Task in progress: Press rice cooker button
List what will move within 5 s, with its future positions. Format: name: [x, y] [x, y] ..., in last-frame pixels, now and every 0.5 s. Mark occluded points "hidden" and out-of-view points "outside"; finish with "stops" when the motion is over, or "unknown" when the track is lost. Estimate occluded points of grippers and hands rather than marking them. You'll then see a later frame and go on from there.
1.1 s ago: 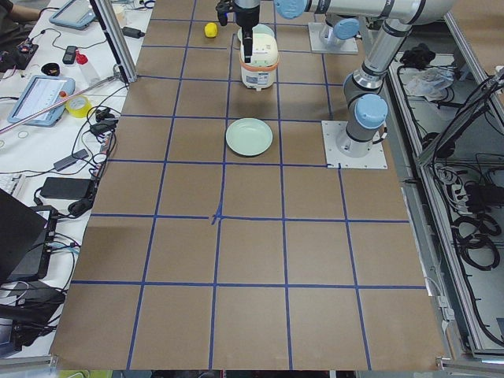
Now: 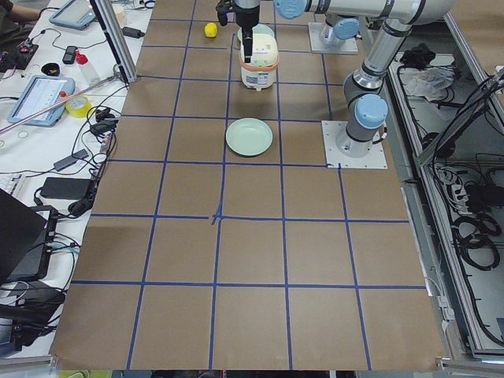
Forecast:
white rice cooker lid: [260, 49] [260, 49] [260, 49] [260, 49] [260, 49] [260, 49] [260, 49] [260, 47] [263, 38] stops

